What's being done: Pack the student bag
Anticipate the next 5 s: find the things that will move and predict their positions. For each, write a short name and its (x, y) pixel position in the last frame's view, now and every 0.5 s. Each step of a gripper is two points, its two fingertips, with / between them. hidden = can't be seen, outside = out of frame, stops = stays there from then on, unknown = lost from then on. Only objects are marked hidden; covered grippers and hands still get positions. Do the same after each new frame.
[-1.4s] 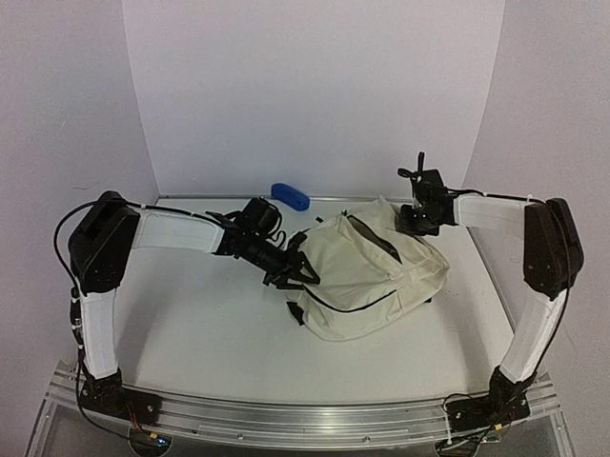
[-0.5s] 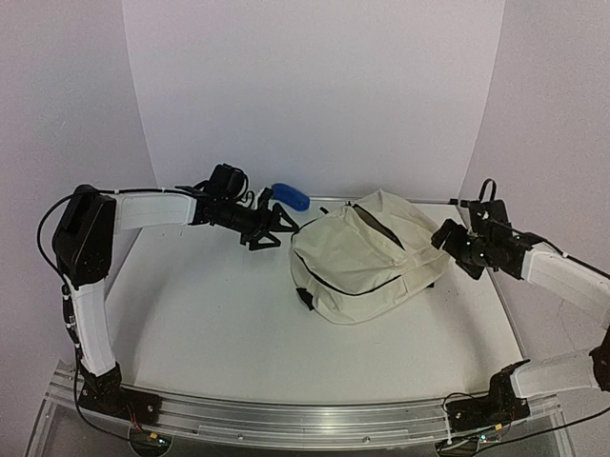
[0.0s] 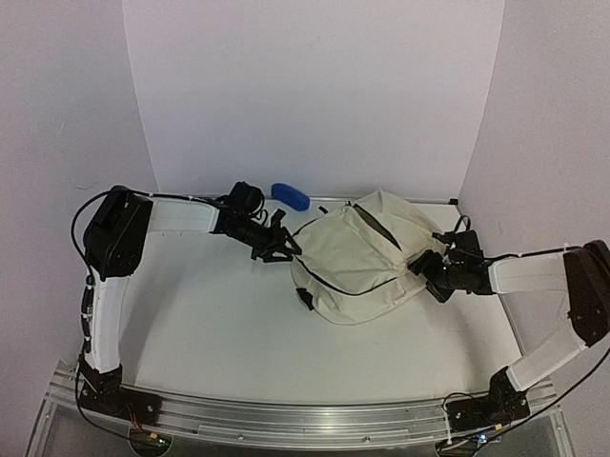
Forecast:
cream backpack: (367, 258) (358, 246) (349, 235) (339, 227) (332, 231) (330, 234) (329, 235) stops
blue oblong case: (290, 197) (285, 198) (280, 198) (273, 199) (262, 200) (263, 201) (264, 201) (264, 201) (266, 200) (271, 199) (273, 199)
left gripper: (293, 259)/(302, 252) (300, 257)/(308, 252) (307, 256)/(313, 252) (314, 256)/(319, 253) (309, 254)/(313, 250) (272, 229)/(275, 222) (253, 217)/(256, 209) (255, 218)/(258, 210) (257, 221)/(261, 213) (256, 227)/(260, 220) (259, 222)/(263, 213)
right gripper: (417, 275)/(408, 267) (403, 254)/(397, 247) (389, 234)/(385, 227) (376, 216)/(374, 210) (369, 215)/(367, 208) (379, 220)/(377, 214) (384, 223)/(382, 218) (385, 223)/(383, 219) (385, 224)/(383, 219) (386, 226)/(384, 222) (388, 229)/(386, 224)

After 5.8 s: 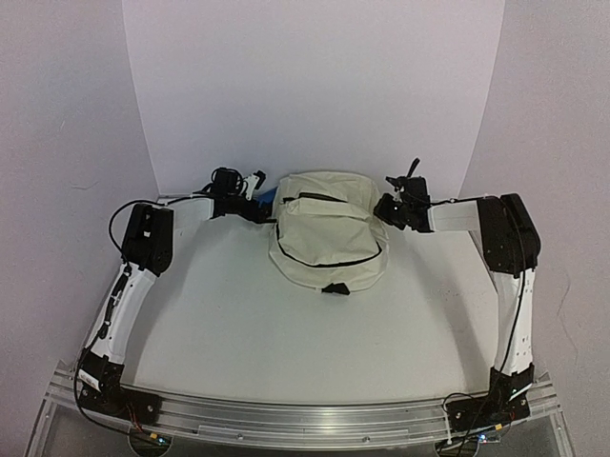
cream backpack: (328, 231) (328, 231) (330, 231) (342, 233) (354, 235) (347, 226) (329, 219) (323, 221) stops
left gripper: (267, 221)/(270, 213) (263, 217)/(267, 209) (261, 217)/(266, 209) (263, 213)/(271, 204) (263, 206)/(275, 194) (265, 208)/(276, 196) (256, 210)/(267, 198) (253, 213)/(262, 201) stops
right gripper: (375, 214)/(373, 209) (373, 216)/(371, 212) (373, 219)/(371, 214) (391, 222)/(389, 218) (406, 225)/(404, 221) (383, 209)/(381, 204) (357, 204)/(355, 199) (354, 208)/(352, 203) (360, 212)/(358, 208) stops

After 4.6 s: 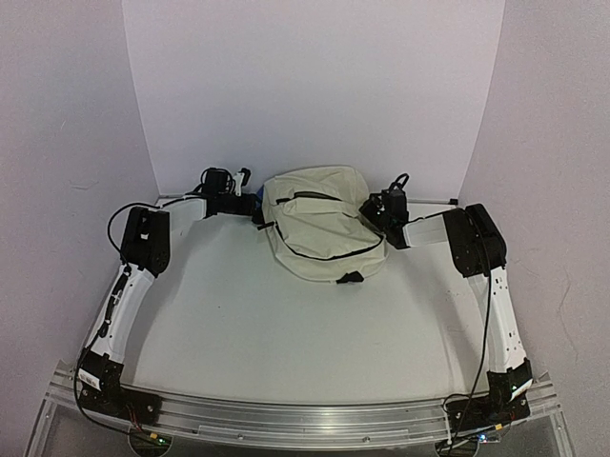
cream backpack: (324, 224) (324, 224) (325, 224) (326, 225) (327, 227) (328, 233) stops
blue oblong case: (264, 196) (263, 196) (263, 195) (255, 211) (248, 229) (247, 254) stops
left gripper: (257, 212)/(261, 202) (256, 212)/(260, 201) (255, 212)/(259, 201) (247, 226)/(253, 217) (238, 241)/(248, 234) (234, 267)/(246, 262) (223, 264)/(239, 255) (205, 253)/(227, 234) (193, 256)/(217, 234) (189, 253)/(212, 231) (192, 258)/(214, 235)
right gripper: (360, 212)/(358, 208) (361, 212)/(359, 208) (362, 212)/(360, 208) (367, 212)/(365, 208) (371, 213)/(369, 208) (381, 217)/(379, 210) (366, 216)/(362, 205) (313, 215)/(304, 203) (254, 257)/(247, 240) (243, 274)/(241, 253) (243, 279)/(244, 257)

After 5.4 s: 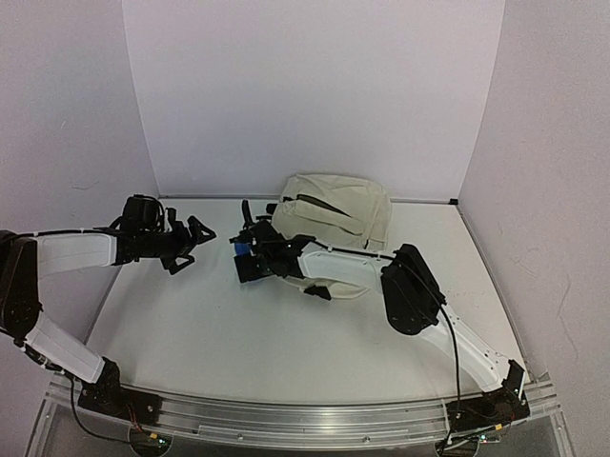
cream backpack: (328, 236) (328, 236) (328, 236) (328, 236) (328, 236) (328, 236) (331, 241) (329, 258) (328, 265) stops
blue oblong case: (248, 260) (248, 259) (247, 260) (306, 169) (365, 176) (370, 172) (355, 211) (333, 246) (325, 254) (323, 249) (311, 244)
left gripper: (194, 260)/(216, 236) (196, 261)/(217, 237) (193, 258)/(214, 234) (211, 256)/(232, 236) (263, 264)/(278, 246) (281, 264)/(289, 253) (286, 269)/(290, 266) (286, 297)/(290, 293) (288, 308)/(292, 305) stops
right gripper: (240, 280)/(245, 259) (244, 283)/(251, 265) (247, 283)/(254, 268) (303, 196)/(302, 184) (362, 200)/(357, 192) (368, 196)/(362, 185) (357, 230)/(350, 221) (334, 262)/(329, 255) (324, 268)/(319, 262) (322, 264)/(317, 256) (307, 255)/(302, 246)

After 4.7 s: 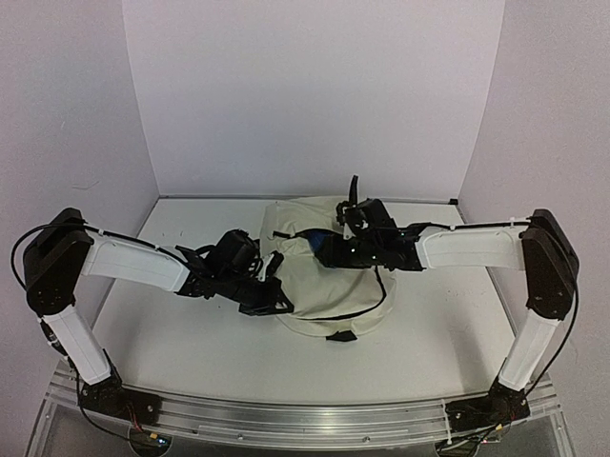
blue oblong case: (322, 248) (305, 241) (304, 238) (309, 239) (309, 239) (309, 239) (309, 239) (309, 239) hidden hidden hidden
left gripper: (291, 311)/(295, 308) (289, 311)/(293, 307) (286, 311)/(290, 307) (283, 314)/(287, 311) (282, 315)/(286, 311) (282, 315)/(286, 311) (280, 313)/(284, 309) (263, 295)/(269, 289) (220, 261)/(238, 247) (223, 266)/(240, 249) (227, 269)/(243, 250)
right gripper: (321, 263)/(316, 255) (300, 251)/(295, 242) (304, 248)/(297, 236) (319, 244)/(310, 230) (322, 245)/(315, 232) (322, 247)/(318, 237) (324, 249)/(322, 241) (329, 247)/(324, 234) (290, 232)/(283, 220) (274, 241)/(267, 231) (260, 248)/(255, 240)

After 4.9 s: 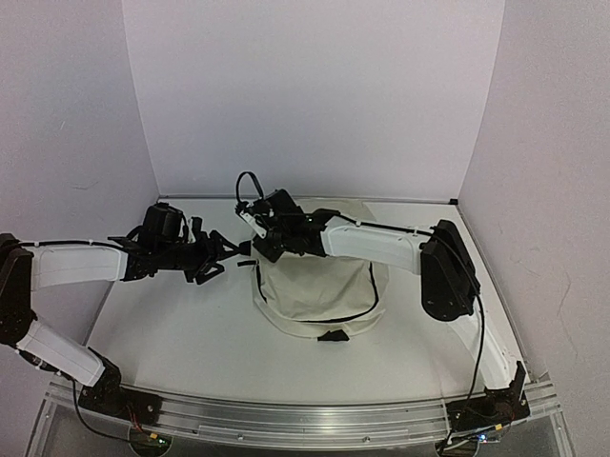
cream backpack: (319, 268) (319, 268) (319, 268) (319, 269) (319, 269) (316, 270) (305, 270) stops
left gripper: (225, 269)/(241, 250) (238, 265)/(255, 247) (252, 260)/(265, 247) (257, 257)/(266, 248) (257, 255)/(263, 249) (255, 255)/(258, 250) (244, 256)/(248, 252) (237, 261)/(245, 249) (181, 236)/(188, 227) (158, 242)/(160, 229) (145, 260)/(140, 240)
right gripper: (259, 248)/(254, 241) (269, 244)/(262, 232) (274, 244)/(270, 235) (288, 242)/(286, 236) (308, 239)/(306, 233) (328, 238)/(326, 233) (352, 243)/(350, 238) (357, 238)/(351, 224) (386, 224)/(380, 210) (415, 234)/(414, 215) (447, 254)/(453, 228)

